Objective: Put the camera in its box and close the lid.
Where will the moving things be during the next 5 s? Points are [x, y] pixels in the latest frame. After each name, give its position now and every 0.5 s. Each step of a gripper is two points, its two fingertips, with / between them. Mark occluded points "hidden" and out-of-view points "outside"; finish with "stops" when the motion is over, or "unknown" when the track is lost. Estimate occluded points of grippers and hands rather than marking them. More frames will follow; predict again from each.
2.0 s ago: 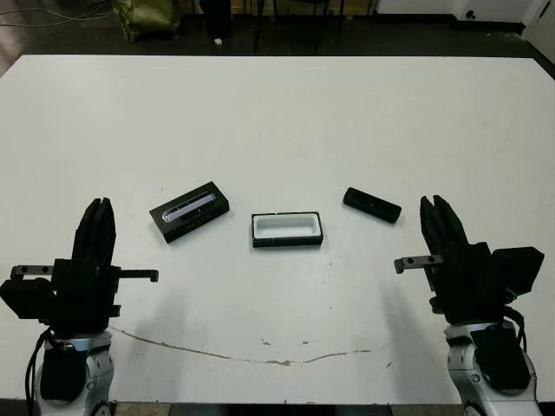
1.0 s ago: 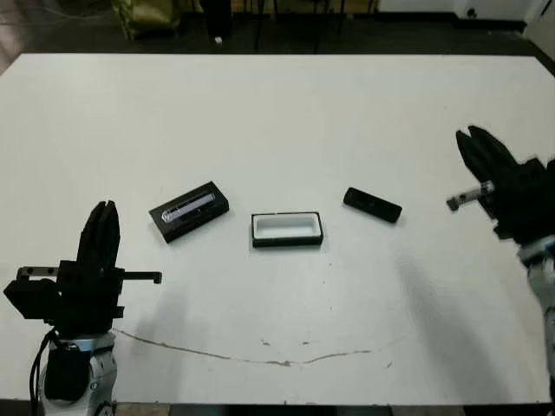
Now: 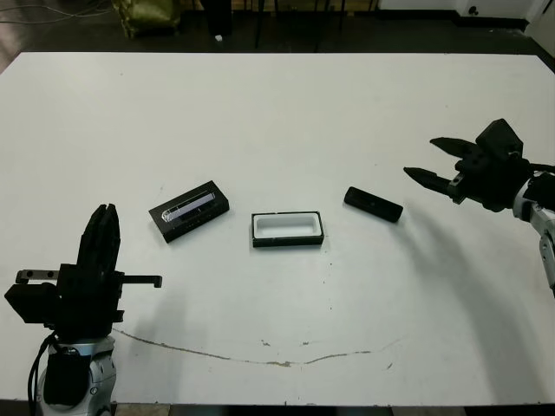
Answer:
right gripper: [403, 169]/[429, 141] [387, 193]/[427, 142] [374, 209]/[408, 159] [366, 220]/[394, 174] [362, 227]/[389, 183] [357, 224]/[384, 185] [353, 218]/[374, 190] [351, 219]/[371, 190] [349, 220]/[368, 190] [348, 224]/[366, 191] [346, 229]/[365, 194]

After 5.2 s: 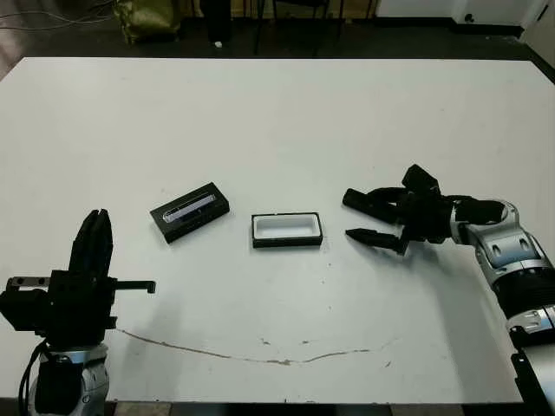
right gripper: [345, 231]/[365, 195] [345, 233]/[366, 194] [347, 231]/[369, 193] [350, 225]/[372, 191] [353, 218]/[373, 188] [353, 218]/[373, 189] [352, 224]/[369, 198] [358, 222]/[369, 204] [359, 221]/[368, 205] [358, 220]/[368, 204] [356, 213]/[365, 196]

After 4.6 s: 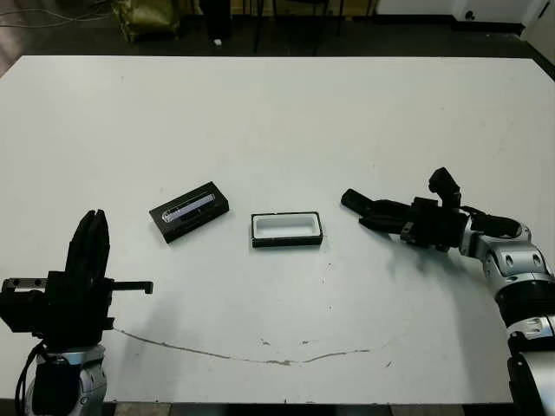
slim black camera: [367, 209] [364, 199] [361, 190] [354, 182] [332, 184] [311, 190] [296, 200] [290, 204] [292, 211] [291, 217] [288, 222]
left gripper: [92, 210]/[101, 210] [93, 210]/[102, 210] [94, 211]/[103, 210] [95, 212]/[104, 211] [95, 213]/[105, 213] [96, 215]/[106, 215] [97, 217]/[107, 216] [97, 219]/[107, 218] [99, 222]/[109, 221] stops
right gripper: [358, 220]/[368, 204] [355, 211]/[365, 194] [352, 203]/[362, 184] [345, 197]/[355, 177] [325, 200]/[332, 176] [307, 207]/[311, 180] [293, 217]/[295, 191] [289, 221]/[289, 194] [292, 228]/[291, 202] [293, 233]/[290, 207] [292, 236]/[290, 211]

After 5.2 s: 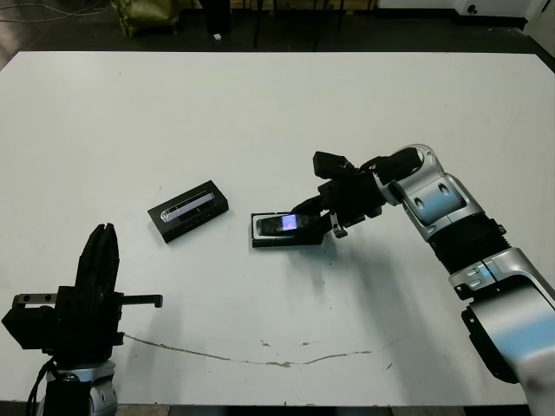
left gripper: [101, 224]/[111, 223] [101, 225]/[111, 224] [101, 226]/[111, 225] [102, 226]/[111, 226] [103, 227]/[112, 226] [103, 227]/[113, 226] [103, 227]/[113, 226] [104, 226]/[113, 225] [98, 219]/[107, 218] [95, 193]/[105, 193] [117, 164]/[134, 173]
right gripper: [292, 237]/[290, 212] [289, 237]/[286, 213] [286, 237]/[283, 214] [285, 235]/[281, 213] [285, 232]/[281, 211] [287, 229]/[281, 201] [294, 226]/[285, 181] [309, 180]/[320, 139] [370, 176]/[386, 160] [423, 212]/[434, 209] [432, 224]/[445, 221]

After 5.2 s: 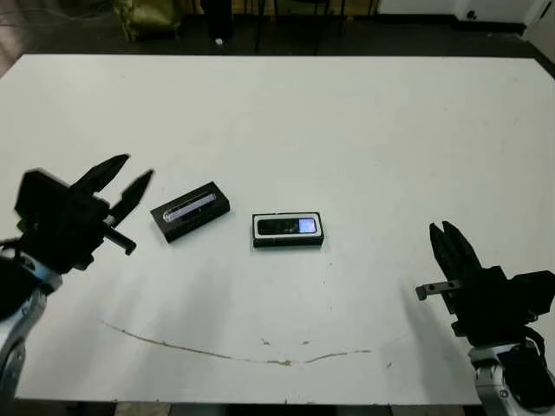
black box lid with picture: [189, 211] [189, 211] [189, 211] [189, 211] [189, 211] [190, 212] [193, 213] [195, 215] [193, 202] [251, 204] [283, 215]
left gripper: [130, 155]/[154, 170] [155, 157]/[196, 205] [153, 167]/[193, 217] [157, 174]/[197, 220] [163, 185]/[198, 229] [170, 196]/[199, 237] [175, 201]/[199, 237] [179, 206]/[199, 237] [176, 194]/[196, 223] [233, 190]/[240, 229] [265, 195]/[267, 238]
right gripper: [431, 224]/[443, 221] [430, 223]/[442, 221] [428, 224]/[439, 222] [426, 224]/[438, 222] [426, 223]/[437, 222] [427, 225]/[438, 223] [427, 228]/[438, 225] [428, 230]/[439, 227] [428, 230]/[439, 228] [423, 232]/[434, 230] [420, 235]/[431, 232]

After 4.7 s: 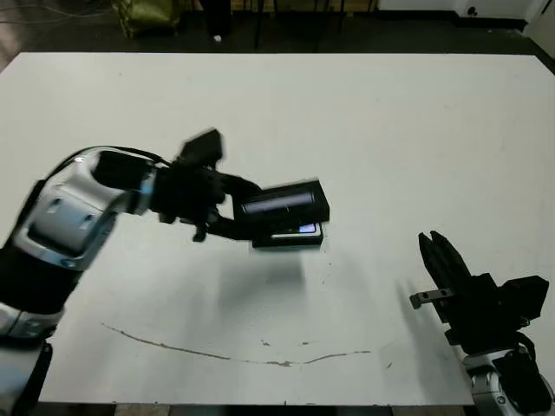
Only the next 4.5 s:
black box lid with picture: [281, 207] [284, 221] [284, 192] [266, 207] [271, 208] [271, 211] [272, 213] [274, 214] stops
left gripper: [262, 189]/[263, 233] [266, 199]/[270, 242] [267, 174]/[271, 220] [253, 188]/[259, 228] [257, 189]/[263, 228] [257, 192]/[265, 231] [259, 194]/[266, 233] [261, 198]/[268, 236] stops

